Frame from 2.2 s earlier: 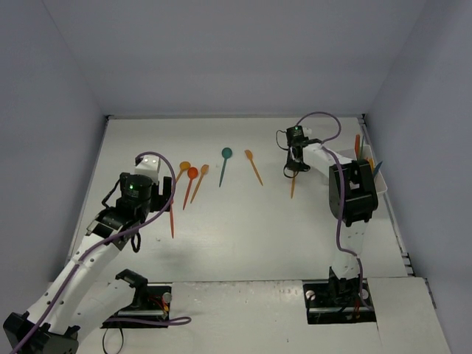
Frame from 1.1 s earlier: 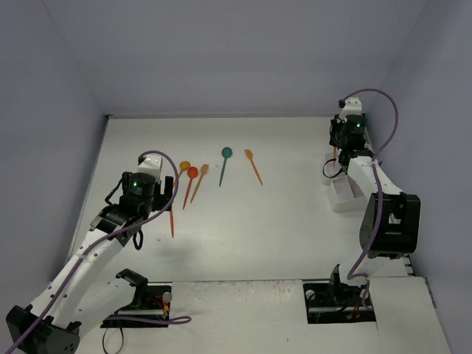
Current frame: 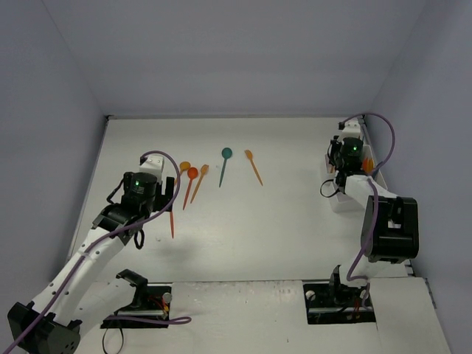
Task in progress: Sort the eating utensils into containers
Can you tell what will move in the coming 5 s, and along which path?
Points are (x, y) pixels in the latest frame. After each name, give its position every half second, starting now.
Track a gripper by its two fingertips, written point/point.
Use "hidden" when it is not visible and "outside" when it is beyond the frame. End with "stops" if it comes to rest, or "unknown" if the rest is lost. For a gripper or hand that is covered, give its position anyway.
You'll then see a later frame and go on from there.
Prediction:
red-orange plastic spoon: (190, 185) (190, 185) (190, 185) (190, 185) (190, 185) (190, 185) (190, 185) (191, 179) (205, 158) (236, 170) (245, 171)
robot's left gripper: (140, 193)/(166, 196) (140, 193)/(167, 195) (142, 193)/(168, 196) (141, 199)/(167, 201) (169, 193)/(186, 195) (186, 185)/(195, 187) (187, 185)/(195, 186) (190, 184)/(192, 184) (213, 152)/(215, 152) (239, 167)/(241, 169) (250, 169)/(252, 170)
robot's right gripper: (335, 151)/(339, 151) (335, 153)/(342, 154) (294, 138)/(309, 136) (244, 179)/(256, 176) (250, 172)/(263, 171) (283, 168)/(306, 167) (301, 178)/(327, 179) (298, 177)/(325, 177) (276, 161)/(300, 157) (261, 152)/(282, 148) (256, 156)/(271, 153)

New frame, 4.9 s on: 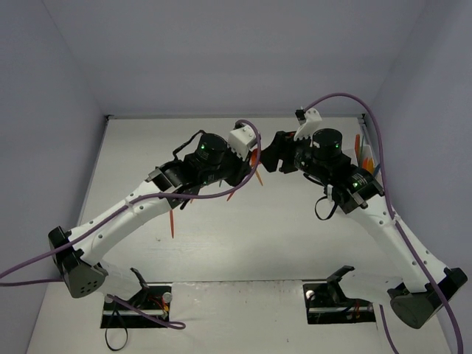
red-orange plastic spoon: (245, 171) (249, 171) (255, 170) (308, 151) (330, 145) (334, 145) (329, 150) stops
robot's left gripper: (249, 168)/(251, 170) (253, 169)/(255, 171) (243, 161)/(260, 176) (179, 166)/(202, 171) (145, 190)/(168, 191) (142, 190)/(166, 191) (142, 189)/(165, 191) (142, 189)/(165, 191) (141, 189)/(164, 190) (155, 180)/(174, 182) (175, 173)/(185, 175)
robot's right gripper: (257, 155)/(272, 152) (259, 156)/(263, 155) (269, 152)/(272, 151) (331, 131)/(334, 131) (351, 125)/(354, 125) (348, 124)/(350, 123) (339, 136)/(342, 136) (333, 144)/(337, 143) (331, 149)/(337, 147) (335, 126)/(355, 124) (321, 149)/(343, 147)

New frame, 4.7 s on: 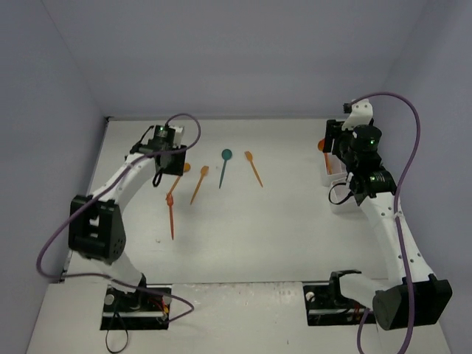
yellow-orange plastic spoon: (178, 177) (178, 177) (178, 177) (178, 169) (192, 135) (233, 146) (253, 147) (255, 147) (259, 147) (287, 141) (319, 144)
robot's left gripper: (168, 170)/(180, 171) (172, 176)/(182, 178) (176, 177)/(181, 178) (179, 169)/(181, 169) (194, 132)/(196, 132) (235, 145)/(237, 147) (252, 148)/(254, 151) (255, 149)/(257, 151) (254, 148)/(259, 156) (227, 146)/(245, 163) (170, 173)/(191, 179)
robot's right gripper: (328, 133)/(349, 132) (320, 153)/(344, 151) (318, 158)/(342, 155) (315, 159)/(339, 155) (297, 149)/(321, 144) (274, 142)/(290, 138) (263, 143)/(275, 140) (264, 140)/(270, 140) (264, 142)/(266, 142) (292, 129)/(294, 129) (326, 133)/(329, 134)

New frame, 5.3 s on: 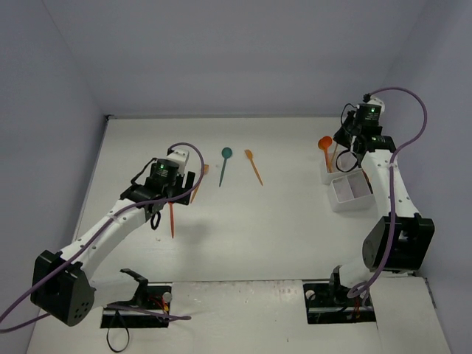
yellow-orange plastic spoon: (336, 146) (336, 152) (332, 153) (330, 153) (328, 153) (328, 153) (328, 153) (328, 153) hidden hidden hidden
teal plastic spoon: (224, 164) (224, 164) (224, 164) (224, 164) (224, 164) (224, 164) (224, 165) (233, 167) (263, 166) (271, 171) (272, 172)
robot's left gripper: (163, 188)/(185, 193) (164, 186)/(186, 191) (164, 186)/(186, 191) (171, 186)/(192, 191) (202, 163)/(221, 165) (218, 169)/(230, 171) (223, 166)/(228, 166) (225, 175)/(227, 176) (262, 164)/(264, 166) (275, 172)/(276, 174) (273, 172)/(274, 174)
robot's right gripper: (335, 135)/(338, 137) (335, 142)/(338, 143) (330, 147)/(336, 150) (329, 141)/(339, 147) (328, 143)/(345, 152) (316, 160)/(335, 166) (311, 166)/(331, 172) (305, 163)/(325, 168) (290, 152)/(308, 155) (282, 156)/(295, 158) (287, 159)/(290, 159)

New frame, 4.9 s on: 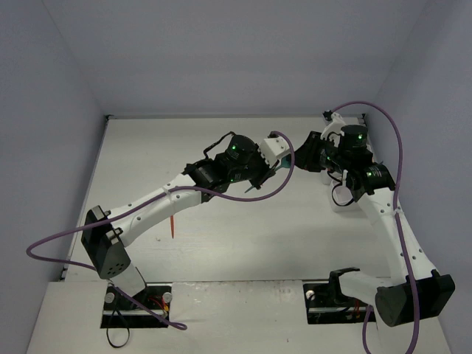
teal plastic spoon: (271, 172) (274, 171) (315, 153) (338, 143) (335, 144) (330, 149) (327, 152) (327, 152) (327, 152) hidden hidden
red-orange plastic fork: (171, 212) (171, 212) (171, 212) (171, 212) (171, 212) (171, 212) (171, 212) (171, 212) (171, 212) (177, 204) (232, 182)
robot's left gripper: (273, 172)/(275, 174) (264, 163)/(278, 181) (198, 160)/(219, 168) (157, 187)/(179, 189) (156, 189)/(178, 191) (157, 189)/(179, 192) (159, 196)/(180, 195) (163, 209)/(177, 207) (169, 212)/(174, 211) (181, 198)/(183, 198) (233, 180)/(235, 181)
robot's right gripper: (286, 158)/(290, 158) (294, 158)/(296, 158) (327, 136)/(330, 135) (346, 127)/(348, 126) (340, 130)/(343, 129) (332, 143)/(335, 141) (325, 145)/(340, 137) (331, 132)/(354, 128) (323, 152)/(346, 150) (303, 154)/(324, 149) (260, 167)/(277, 159)

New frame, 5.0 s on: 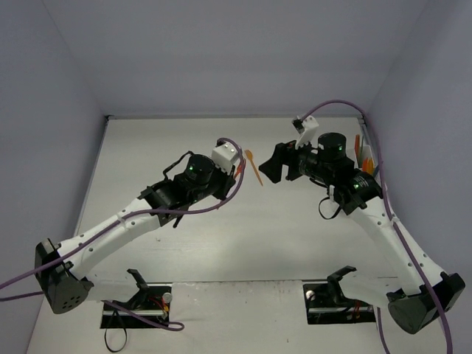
red-orange plastic fork: (232, 182) (241, 189) (242, 189) (255, 187) (333, 168) (353, 173) (341, 175) (335, 177) stops
robot's left gripper: (233, 180)/(235, 181) (244, 185)/(246, 187) (244, 185)/(246, 187) (228, 180)/(247, 192) (181, 183)/(201, 186) (167, 190)/(187, 192) (170, 189)/(190, 191) (169, 189)/(189, 192) (170, 190)/(190, 192) (181, 190)/(198, 193) (194, 182)/(203, 184)
robot's right gripper: (259, 167)/(277, 159) (247, 169)/(260, 163) (250, 170)/(253, 169) (270, 167)/(272, 166) (339, 154)/(342, 153) (361, 156)/(364, 155) (347, 160)/(350, 159) (342, 172)/(345, 171) (339, 175)/(347, 174) (339, 150)/(362, 149) (329, 163)/(353, 164)

